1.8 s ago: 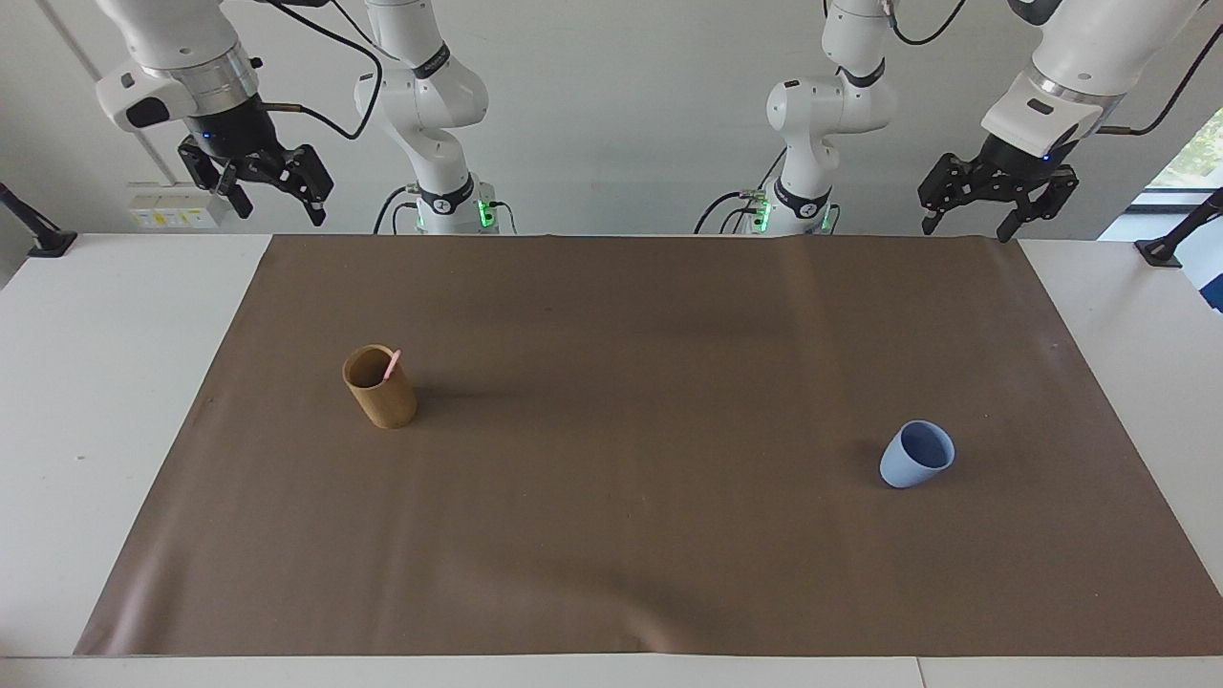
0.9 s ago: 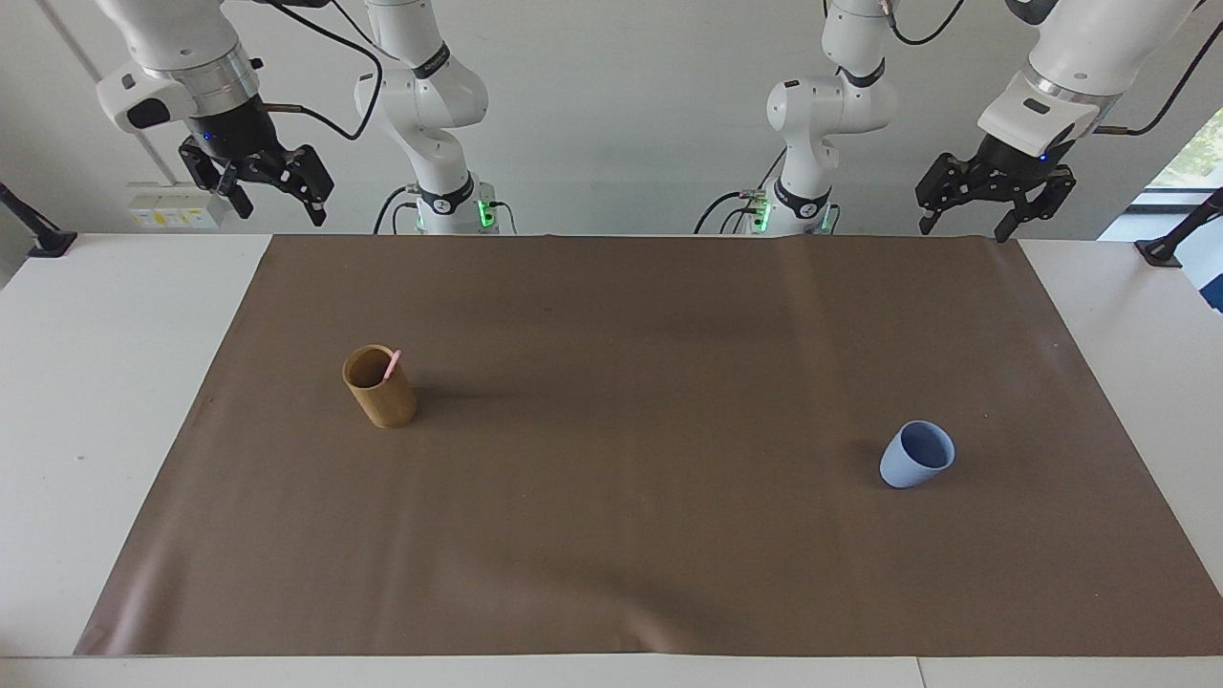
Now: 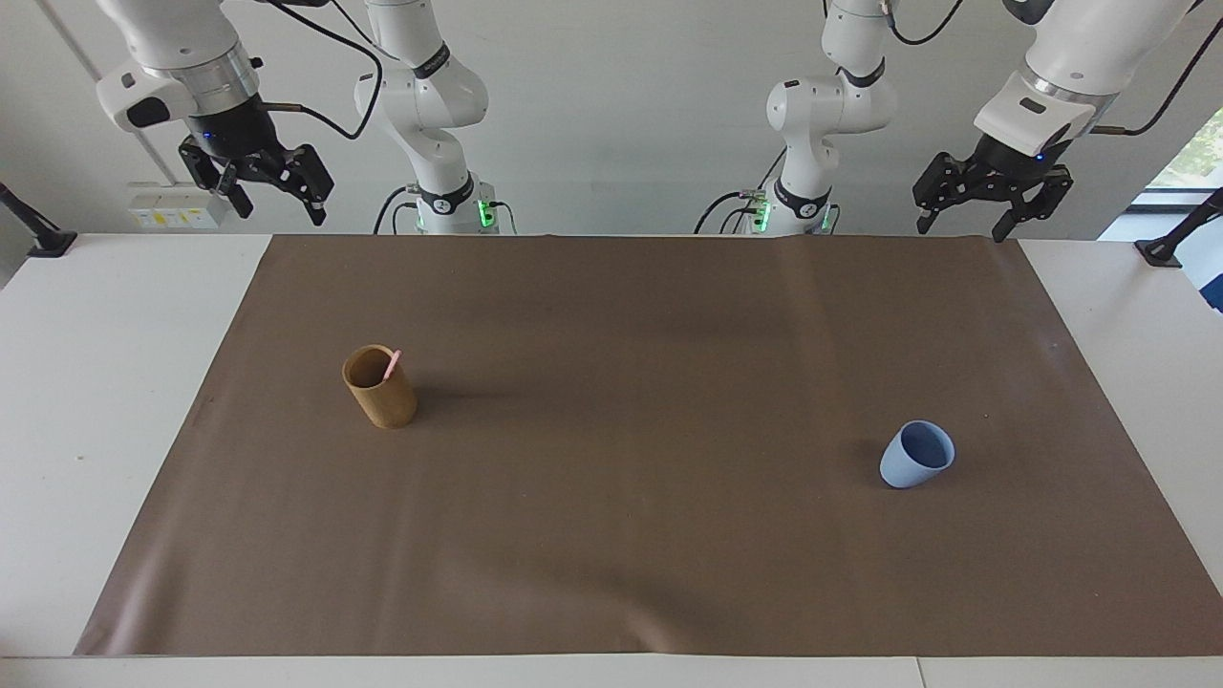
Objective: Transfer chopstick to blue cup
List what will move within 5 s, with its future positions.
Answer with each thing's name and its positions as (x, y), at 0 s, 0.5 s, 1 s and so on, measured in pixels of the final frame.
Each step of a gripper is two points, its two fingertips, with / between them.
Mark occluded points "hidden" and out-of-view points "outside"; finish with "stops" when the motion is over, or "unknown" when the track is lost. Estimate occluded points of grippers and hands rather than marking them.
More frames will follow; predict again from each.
blue cup: (915, 453) (915, 453) (915, 453) (915, 453) (915, 453) (915, 453) (915, 453) (915, 453) (914, 451) (900, 445) (788, 424)
robot's left gripper: (927, 229)/(998, 236) (927, 229)/(997, 236) (927, 229)/(997, 236) (931, 236)/(1003, 243) (937, 305)/(1007, 311) (954, 394)/(1021, 397) (944, 443)/(1004, 445) (918, 446)/(974, 448) (930, 454)/(947, 455) (932, 451)/(935, 451) (809, 434)/(812, 434)

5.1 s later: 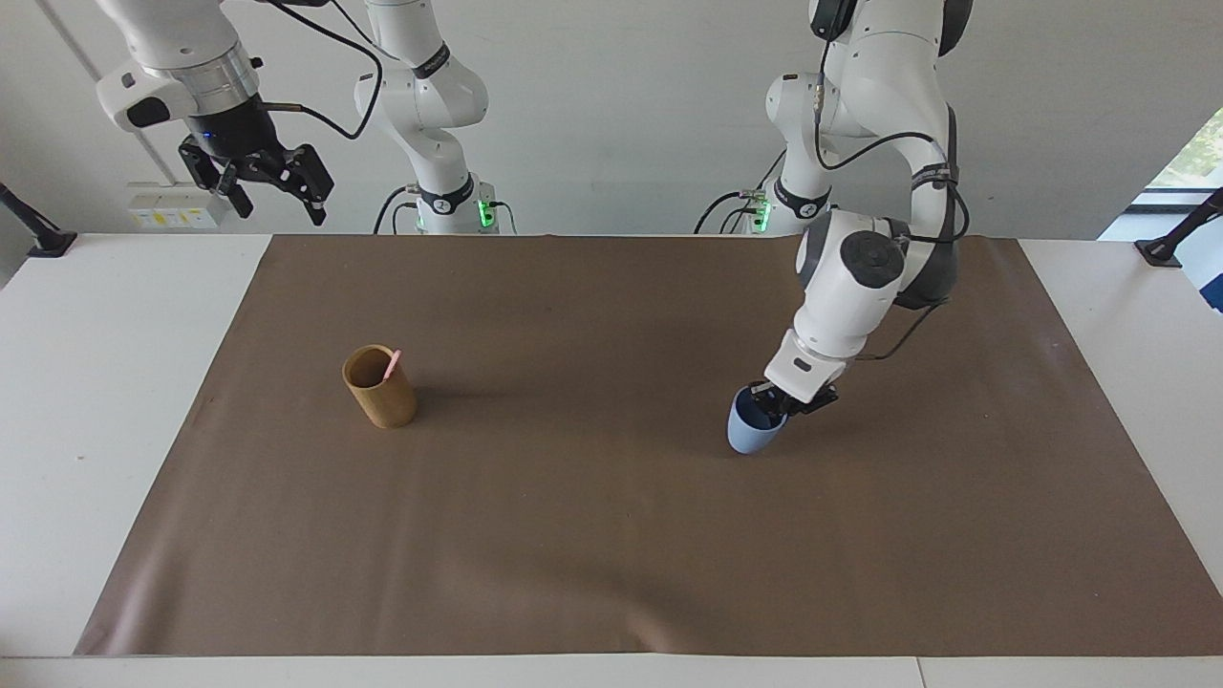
blue cup: (755, 419) (656, 381) (639, 371) stops
pink chopstick: (388, 375) (388, 375) (388, 375) (388, 375) (388, 375) (388, 375) (388, 375) (388, 375) (388, 375) (386, 369) (365, 333)
robot's left gripper: (775, 424)/(777, 424) (675, 384)/(678, 384) (652, 374)/(661, 374) (665, 347)/(718, 347) (810, 306)/(873, 310) (889, 252)/(958, 257) (913, 239)/(983, 245) stops
robot's right gripper: (250, 213)/(318, 220) (251, 213)/(319, 219) (254, 214)/(322, 219) (266, 229)/(337, 229) (320, 291)/(384, 266) (358, 342)/(408, 304) (370, 369)/(416, 331) (383, 372)/(413, 347) (392, 365)/(400, 359) (387, 364)/(392, 361) (367, 337)/(372, 334)

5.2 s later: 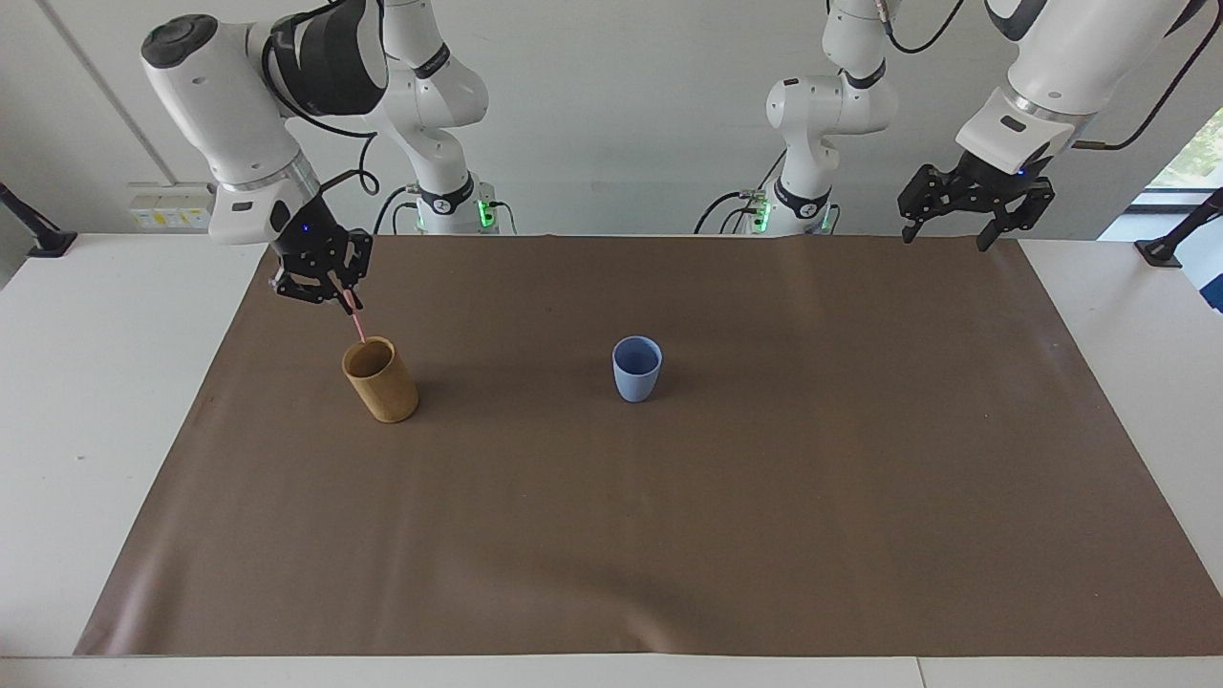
pink chopstick: (354, 313) (385, 287) (523, 285) (613, 298) (637, 321) (637, 344) (633, 373) stops
robot's right gripper: (352, 312)/(358, 309) (381, 282)/(387, 279) (522, 270)/(528, 267) (621, 286)/(627, 284) (638, 315)/(644, 313) (636, 325)/(641, 323) (613, 332)/(660, 315) (571, 341)/(632, 325) (451, 290)/(520, 285) (387, 250)/(459, 251) (295, 212)/(360, 221)

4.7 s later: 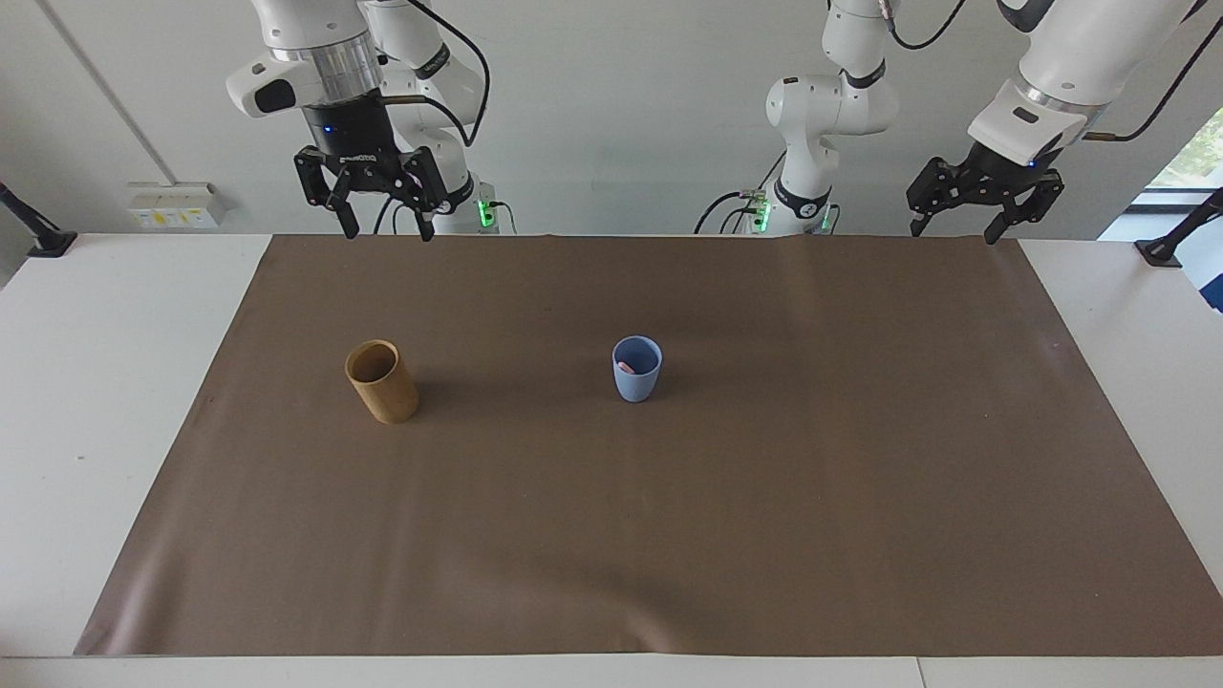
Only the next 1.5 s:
robot's right gripper: (359, 236)/(430, 238) (267, 201)/(328, 213) (253, 213)/(320, 222) (280, 224)/(348, 230)

